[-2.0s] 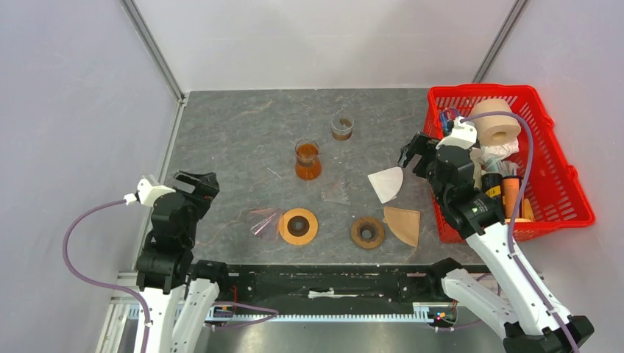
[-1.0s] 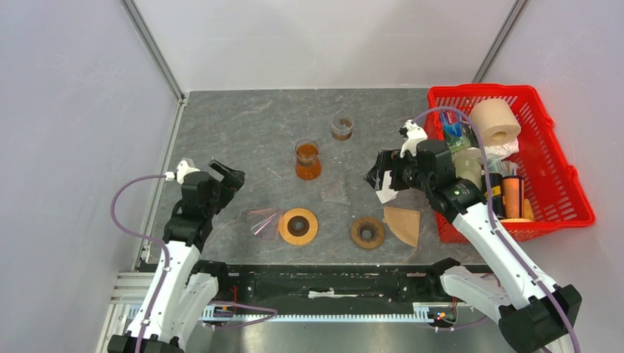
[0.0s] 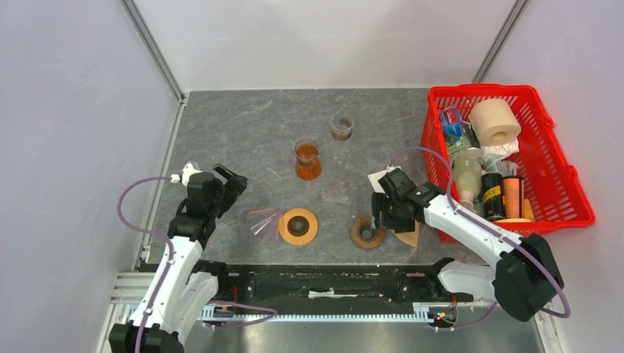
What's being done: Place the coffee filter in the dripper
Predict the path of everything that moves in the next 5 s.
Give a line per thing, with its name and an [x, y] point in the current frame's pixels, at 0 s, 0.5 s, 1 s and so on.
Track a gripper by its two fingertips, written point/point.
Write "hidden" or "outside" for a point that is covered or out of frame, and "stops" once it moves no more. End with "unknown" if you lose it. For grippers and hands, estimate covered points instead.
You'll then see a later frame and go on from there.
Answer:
dark wooden ring: [368, 232] [368, 232] [368, 230] [374, 192] [328, 152] [308, 143] stops
robot's left gripper: [228, 198]/[244, 179] [228, 199]/[244, 180] [229, 200]/[245, 181] [230, 200]/[246, 181] [231, 185]/[247, 167] [242, 179]/[257, 161] [243, 181]/[260, 163] [242, 182]/[259, 164] [241, 183]/[260, 167] stops
robot's right gripper: [372, 229]/[394, 231] [370, 230]/[386, 231] [373, 231]/[384, 231] [382, 193]/[393, 194] [334, 140]/[344, 140] [315, 142]/[324, 141] [315, 146]/[323, 144] [305, 145]/[328, 140] [338, 157]/[363, 156] [331, 174]/[346, 177] [331, 183]/[339, 185]

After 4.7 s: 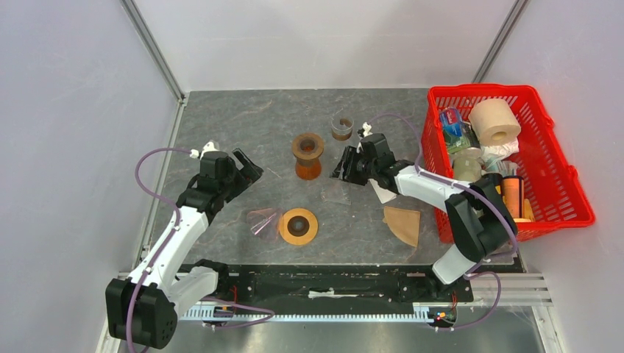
clear glass dripper: [335, 192] [340, 191] [322, 158] [311, 137] hidden [307, 141] stops
robot's left gripper: [241, 186]/[260, 170] [241, 186]/[260, 170] [240, 186]/[260, 171] [241, 181]/[260, 165] [242, 180]/[261, 164] [245, 171]/[264, 155] [259, 144]/[277, 130] [289, 133]/[301, 126] [293, 138]/[299, 135] stops
robot's right gripper: [331, 176]/[342, 178] [336, 185]/[336, 185] [341, 144]/[341, 144] [309, 140]/[309, 140] [308, 148]/[308, 148] [309, 154]/[307, 143] [298, 133]/[308, 104] [326, 108]/[341, 110] [317, 122]/[328, 125] [318, 119]/[332, 121] [311, 126]/[324, 125]

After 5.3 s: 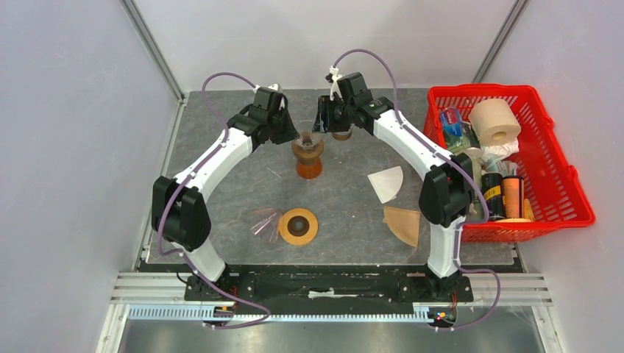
robot's left gripper: [297, 137]/[298, 136] [297, 136]/[298, 135] [297, 137]/[298, 137] [296, 139]/[297, 139] [297, 137]/[298, 137] [293, 141]/[300, 140] [282, 134]/[307, 129] [233, 142]/[261, 133] [231, 169]/[256, 159] [234, 169]/[258, 158] [240, 176]/[264, 166]
robot's right gripper: [314, 130]/[325, 129] [315, 131]/[316, 131] [316, 134]/[317, 134] [316, 135]/[317, 135] [316, 133]/[317, 133] [315, 134]/[317, 133] [309, 124]/[333, 122] [354, 123]/[382, 120] [369, 177]/[397, 179] [379, 184]/[405, 191] [378, 184]/[401, 194]

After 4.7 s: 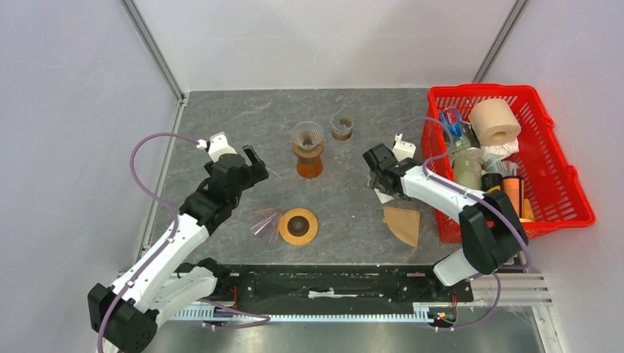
white paper coffee filter: [386, 183] [386, 183] [386, 183] [386, 182] [386, 182] [384, 181] [384, 179] [386, 176] [384, 161] [349, 175] [333, 207]
robot's left gripper: [238, 173]/[262, 163] [240, 176]/[264, 166] [240, 177]/[265, 167] [242, 178]/[266, 168] [242, 178]/[266, 168] [242, 179]/[266, 168] [242, 180]/[267, 170] [242, 181]/[266, 171] [243, 181]/[267, 171] [261, 174]/[284, 167] [307, 179]/[324, 181]
robot's right gripper: [379, 185]/[404, 193] [379, 185]/[401, 197] [379, 182]/[400, 194] [378, 178]/[399, 191] [380, 175]/[399, 188] [384, 176]/[399, 188] [392, 183]/[396, 186] [396, 181]/[396, 181] [384, 160]/[384, 160] [356, 174]/[356, 174] [346, 209]/[346, 209]

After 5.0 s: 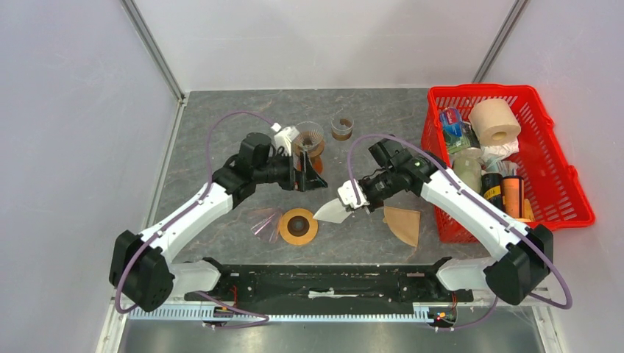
white paper coffee filter: [333, 211] [335, 217] [334, 207] [332, 198] [330, 191] [327, 168] [317, 132] [311, 123] [310, 127] stops
robot's left gripper: [310, 182]/[327, 185] [325, 204]/[337, 211] [334, 208]/[334, 208] [324, 190]/[324, 190] [324, 188]/[324, 188] [318, 168]/[318, 168] [306, 129]/[306, 129] [299, 122]/[299, 122] [300, 129]/[302, 129] [286, 125]/[308, 124] [300, 116]/[313, 117]
robot's right gripper: [346, 210]/[346, 210] [346, 215]/[346, 215] [345, 217]/[345, 217] [348, 221]/[348, 221] [345, 217]/[334, 187] [333, 153]/[352, 122] [366, 122]/[398, 117] [376, 140]/[408, 139] [380, 143]/[411, 143] [381, 144]/[413, 144] [386, 148]/[417, 148]

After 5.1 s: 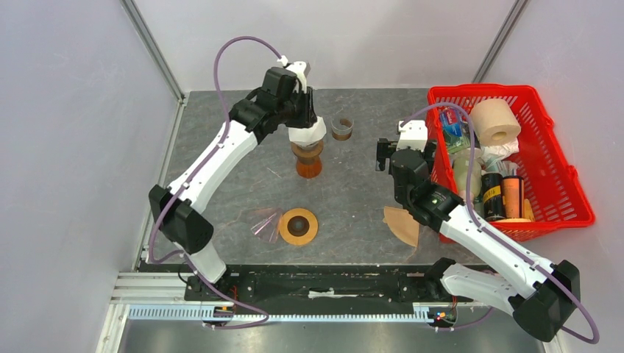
robot's left gripper: [308, 118]/[315, 119] [309, 132]/[312, 132] [310, 135]/[311, 135] stops
robot's right gripper: [387, 149]/[418, 149] [389, 154]/[421, 154] [391, 154]/[422, 155] [394, 155]/[425, 156] [395, 155]/[426, 156] [395, 155]/[426, 156] [398, 160]/[429, 161] stops

